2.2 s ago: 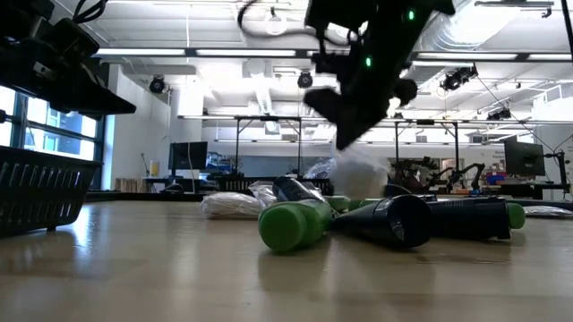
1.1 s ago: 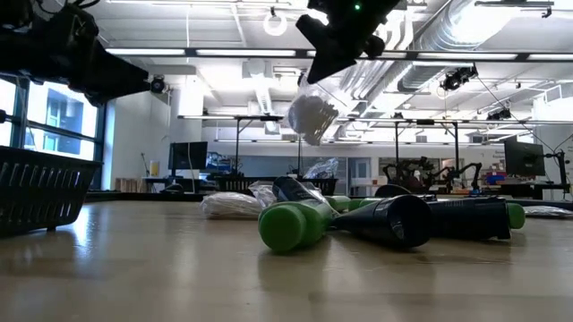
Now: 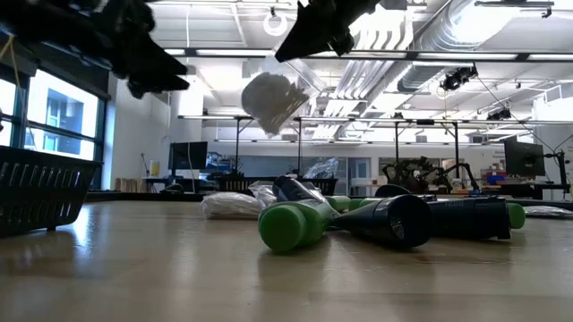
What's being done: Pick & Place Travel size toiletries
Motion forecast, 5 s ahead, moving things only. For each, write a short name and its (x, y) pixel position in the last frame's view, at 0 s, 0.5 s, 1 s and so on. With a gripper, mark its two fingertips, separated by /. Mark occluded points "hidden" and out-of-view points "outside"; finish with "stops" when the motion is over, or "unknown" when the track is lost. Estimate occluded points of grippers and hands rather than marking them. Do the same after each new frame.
clear bag of cotton swabs: (277, 97) (283, 99) (289, 107) (288, 107) (286, 106) (286, 106) (286, 107) (274, 117) (263, 127) (254, 138) (260, 155)
robot's left gripper: (192, 90)/(190, 77) (229, 100)/(225, 88) (245, 94)/(237, 84) (254, 108)/(246, 96) (273, 109)/(264, 95) (286, 120)/(279, 107) (284, 116)/(281, 111) (283, 116)/(281, 112) (276, 115)/(276, 111) (250, 145)/(253, 143) (241, 161)/(245, 160)
robot's right gripper: (279, 57)/(279, 57) (283, 64)/(284, 64) (289, 73)/(289, 73) (288, 73)/(288, 73) (287, 72)/(287, 72) (287, 72)/(287, 72) (288, 72)/(288, 72) (283, 55)/(287, 58) (310, 4)/(318, 19) (316, 21)/(323, 31) (317, 24)/(324, 33)

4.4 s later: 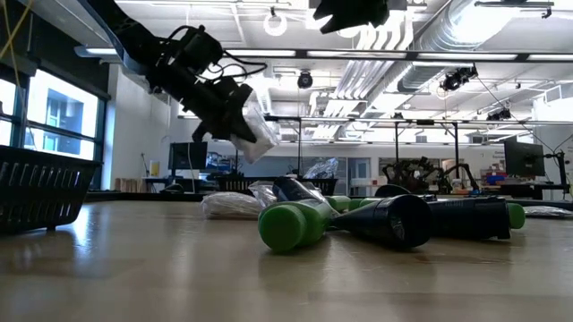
clear bag of cotton swabs: (253, 134) (259, 151) (264, 169) (267, 179) stops
robot's left gripper: (251, 142)/(254, 140) (242, 156)/(246, 155) (246, 154)/(256, 151) (261, 130)/(271, 126) (269, 126)/(271, 126) (272, 126)/(272, 126) (250, 101)/(250, 101) (211, 86)/(211, 86) (207, 91)/(207, 91) stops
robot's right gripper: (316, 19)/(323, 30) (317, 25)/(324, 34) (317, 25)/(324, 34) (317, 24)/(324, 34) (318, 26)/(325, 35) (334, 46)/(336, 48) (349, 50)/(349, 50) (355, 99)/(355, 99) (365, 97)/(365, 97) (409, 117)/(409, 117) (477, 165)/(477, 165)

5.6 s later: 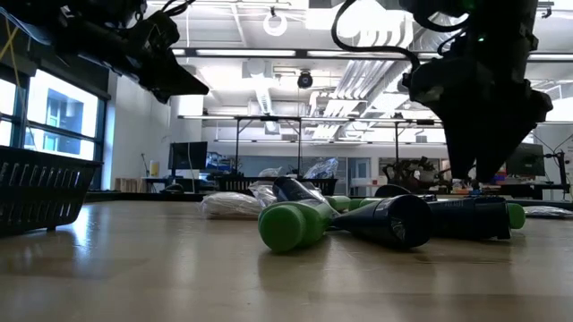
green travel bottle: (473, 215) (475, 214) (476, 214) (477, 214) (477, 214) (474, 214) (469, 213) (429, 175) (360, 121) (346, 113) (333, 105)
robot's left gripper: (208, 91)/(208, 91) (208, 91)/(208, 91) (208, 91)/(208, 91) (208, 91)/(208, 91) (208, 91)/(208, 91) (208, 91)/(208, 91) (208, 91)/(208, 91) (208, 90)/(208, 90) (214, 83)/(215, 68) (218, 95)/(225, 62) (268, 101)/(276, 66)
robot's right gripper: (458, 177)/(482, 180) (451, 182)/(480, 185) (460, 215)/(488, 216) (464, 216)/(483, 215) (469, 217)/(481, 215) (467, 215)/(476, 214) (463, 214)/(472, 213) (425, 178)/(432, 179) (358, 123)/(365, 128) (316, 93)/(322, 97) (315, 96)/(321, 99)

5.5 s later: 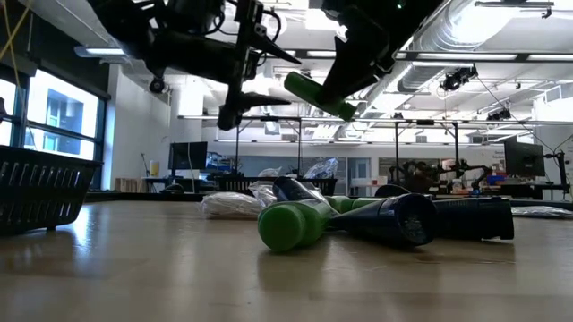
green travel bottle: (320, 97) (321, 99) (321, 101) (319, 104) (304, 117) (300, 110) (302, 112) (303, 114) (303, 115) (301, 109) (298, 102)
robot's left gripper: (289, 103)/(299, 65) (287, 111)/(300, 77) (298, 119)/(310, 83) (299, 118)/(311, 82) (297, 122)/(310, 88) (290, 134)/(306, 101) (293, 129)/(306, 100) (296, 122)/(303, 106) (296, 122)/(303, 107) (295, 124)/(302, 108) (294, 107)/(298, 89)
robot's right gripper: (321, 102)/(326, 103) (321, 105)/(326, 105) (322, 106)/(327, 107) (318, 108)/(324, 109) (301, 111)/(308, 113) (299, 114)/(307, 115) (301, 116)/(309, 117) (301, 117)/(309, 117) (301, 117)/(309, 117) (295, 110)/(308, 113) (338, 48)/(342, 62)

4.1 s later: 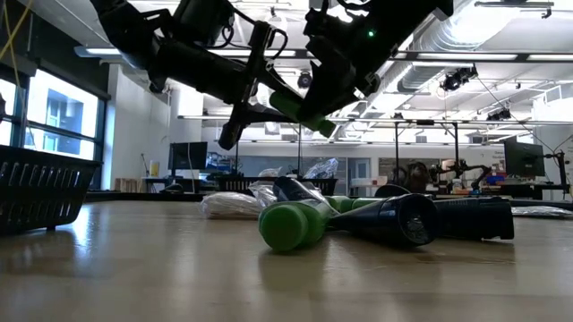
green travel bottle: (303, 115) (300, 108) (296, 99) (280, 77) (235, 44) (122, 51) (7, 55) hidden hidden hidden hidden
robot's left gripper: (296, 122)/(303, 106) (295, 123)/(302, 108) (293, 99)/(295, 81) (287, 85)/(288, 66) (240, 44)/(239, 26) (129, 47)/(127, 28) outside outside (23, 95)/outside (11, 57)/outside outside
robot's right gripper: (301, 116)/(309, 117) (300, 104)/(313, 109) (346, 41)/(349, 56) (347, 38)/(350, 51) (346, 38)/(350, 51) (346, 37)/(348, 50) (341, 32)/(344, 45) stops

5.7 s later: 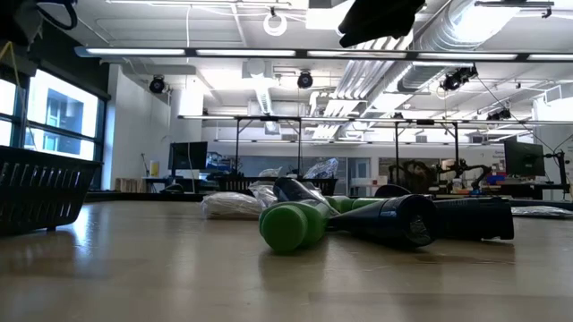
robot's left gripper: outside outside (11, 81)/(11, 81) (111, 16)/(111, 16) (169, 35)/(169, 35) (211, 58)/(211, 58) (221, 87)/(221, 87) (215, 94)/(215, 94) (212, 97)/(212, 97) stops
robot's right gripper: (341, 31)/(343, 44) (341, 32)/(343, 44) (341, 32)/(343, 44) (332, 19)/(335, 35) (291, 17)/(295, 35) (289, 24)/(293, 38) (288, 62)/(290, 67) (309, 105)/(310, 106) (323, 119)/(323, 119) (326, 124)/(326, 124) (328, 127)/(328, 127)

